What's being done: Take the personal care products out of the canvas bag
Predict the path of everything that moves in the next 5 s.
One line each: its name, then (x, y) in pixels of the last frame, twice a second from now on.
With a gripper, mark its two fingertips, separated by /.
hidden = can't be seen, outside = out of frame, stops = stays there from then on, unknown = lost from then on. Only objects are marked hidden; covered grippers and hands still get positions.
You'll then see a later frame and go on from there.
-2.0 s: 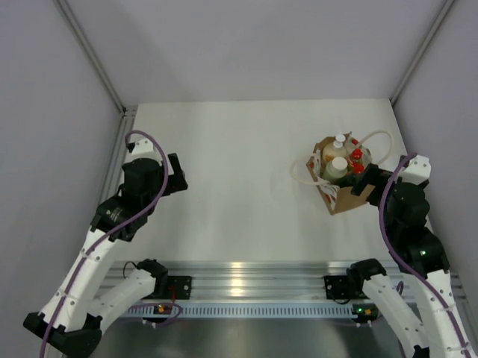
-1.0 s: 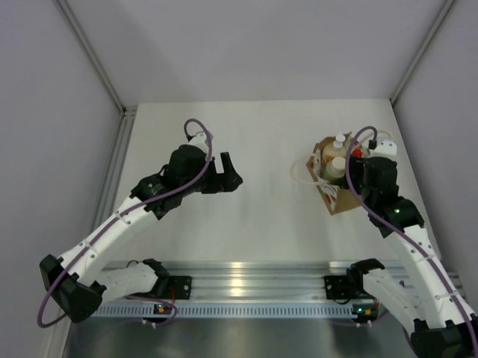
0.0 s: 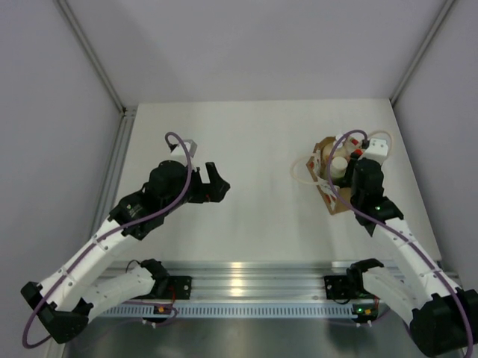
dark green bottle with red cap: (350, 176) (350, 176) (350, 175) (352, 172) (354, 162) (353, 153) (322, 147) (295, 141) (270, 140) (249, 148) (245, 154)
robot's left gripper: (204, 184)/(229, 185) (201, 185)/(226, 186) (178, 184)/(206, 186) (166, 188)/(195, 188) stops
robot's right gripper: (353, 167)/(362, 168) (354, 165)/(362, 166) (355, 164)/(363, 166) (359, 154)/(367, 156) (370, 132)/(379, 133) (363, 116)/(372, 116) (327, 117)/(334, 115) (293, 109)/(300, 107) (263, 111)/(269, 108) (239, 125)/(244, 121) (235, 133)/(242, 128)

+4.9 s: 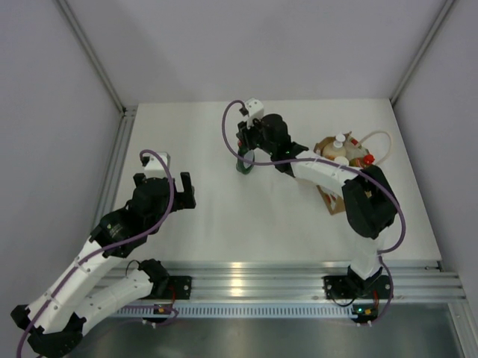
robot's left gripper: (164, 189)/(193, 188) (164, 189)/(193, 188) (178, 190)/(207, 191) (202, 187)/(228, 191) (202, 197)/(228, 203) stops
robot's right gripper: (236, 134)/(242, 130) (235, 125)/(248, 116) (320, 119)/(340, 120) (360, 149)/(377, 154) (363, 159)/(374, 162) (362, 154)/(372, 157) (364, 154)/(373, 157) (364, 150)/(372, 153) (362, 148)/(369, 150) (360, 146)/(367, 148) (366, 139)/(373, 141)

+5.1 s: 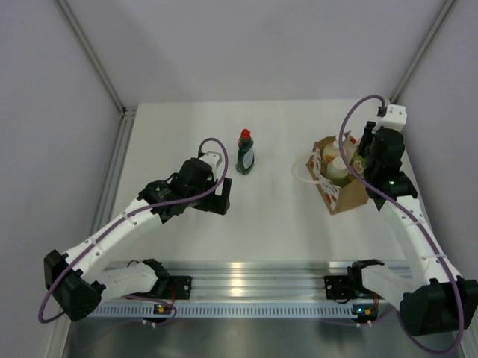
yellow bottle with red cap: (361, 160) (367, 149) (357, 139) (334, 133) (307, 124) (284, 121) (279, 141) (276, 145) stops
robot's left gripper: (204, 198)/(229, 205) (202, 197)/(228, 203) (199, 195)/(225, 201) (195, 192)/(222, 197) (194, 192)/(221, 196) (193, 191)/(220, 196) (193, 191)/(220, 196) (194, 191)/(220, 196) (199, 193)/(225, 196) (211, 186)/(236, 190) (201, 184)/(226, 190)
robot's right gripper: (368, 135)/(376, 137) (377, 113)/(385, 114) (365, 103)/(373, 103) (336, 99)/(343, 99) (306, 86)/(313, 85) (278, 89)/(285, 88) (272, 116)/(278, 114) (266, 120)/(280, 117) (282, 106)/(304, 103) (335, 145)/(359, 147) (331, 167)/(354, 170)

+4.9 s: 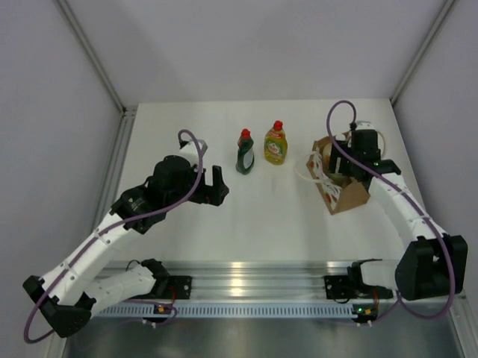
pale green bottle with white cap: (338, 174) (338, 174) (338, 174) (340, 173) (343, 169) (343, 150) (284, 141) (232, 162) (212, 180) stops
robot's left gripper: (202, 184)/(228, 190) (195, 191)/(222, 197) (195, 192)/(221, 198) (194, 191)/(220, 197) (193, 191)/(219, 197) (180, 186)/(209, 189) (153, 183)/(182, 177) (137, 186)/(166, 176) stops
robot's right gripper: (332, 166)/(355, 168) (327, 172)/(349, 174) (329, 171)/(347, 172) (333, 169)/(351, 170) (339, 160)/(358, 162) (342, 136)/(363, 137) (278, 128)/(296, 119) (220, 154)/(235, 143) (200, 176)/(213, 165) (199, 179)/(211, 167) (211, 144)/(236, 128)

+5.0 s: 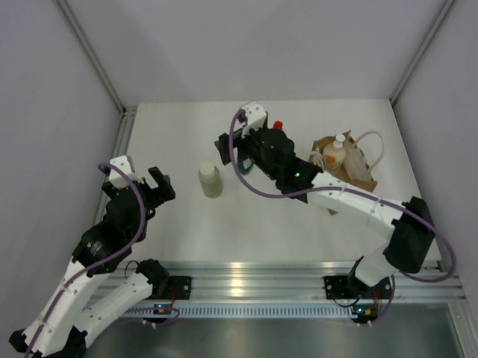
cream pump soap bottle: (334, 154) (334, 154) (334, 154) (334, 154) (334, 155) (333, 156) (335, 156) (333, 154) (328, 152) (323, 150) (306, 163)
robot's left gripper: (138, 186)/(167, 176) (146, 185)/(175, 178) (151, 185)/(180, 179) (157, 185)/(186, 181) (160, 184)/(189, 181) stops
robot's right gripper: (217, 141)/(242, 127) (324, 134)/(351, 138) (336, 143)/(357, 146) (331, 139)/(347, 141) (334, 136)/(341, 136) (334, 136)/(340, 136) (337, 133)/(343, 133) (342, 124)/(349, 124) (347, 108)/(355, 108) (323, 117)/(330, 116) (293, 138)/(299, 135)

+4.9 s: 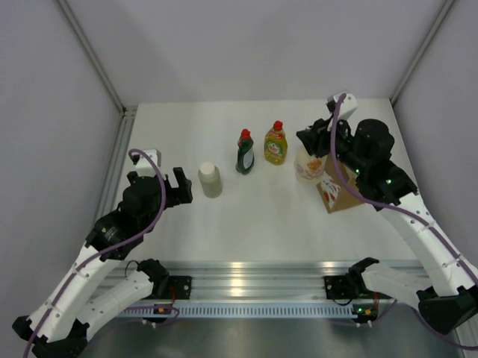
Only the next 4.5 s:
cream pump soap bottle: (310, 160) (288, 179) (273, 200) (269, 207) stops
robot's left gripper: (161, 184)/(190, 182) (161, 184)/(190, 181) (161, 184)/(190, 181) (161, 184)/(190, 181) (161, 184)/(190, 181) (156, 183)/(185, 179) (147, 183)/(176, 177) (136, 191)/(165, 182) (140, 191)/(169, 184) (144, 190)/(173, 184)
robot's right gripper: (298, 132)/(304, 129) (277, 157)/(282, 154) (259, 186)/(263, 181) (255, 195)/(258, 190) (248, 196)/(261, 179) (268, 164)/(293, 152) (312, 169)/(343, 166) (342, 176)/(375, 178) (350, 184)/(383, 186) (352, 183)/(385, 187)

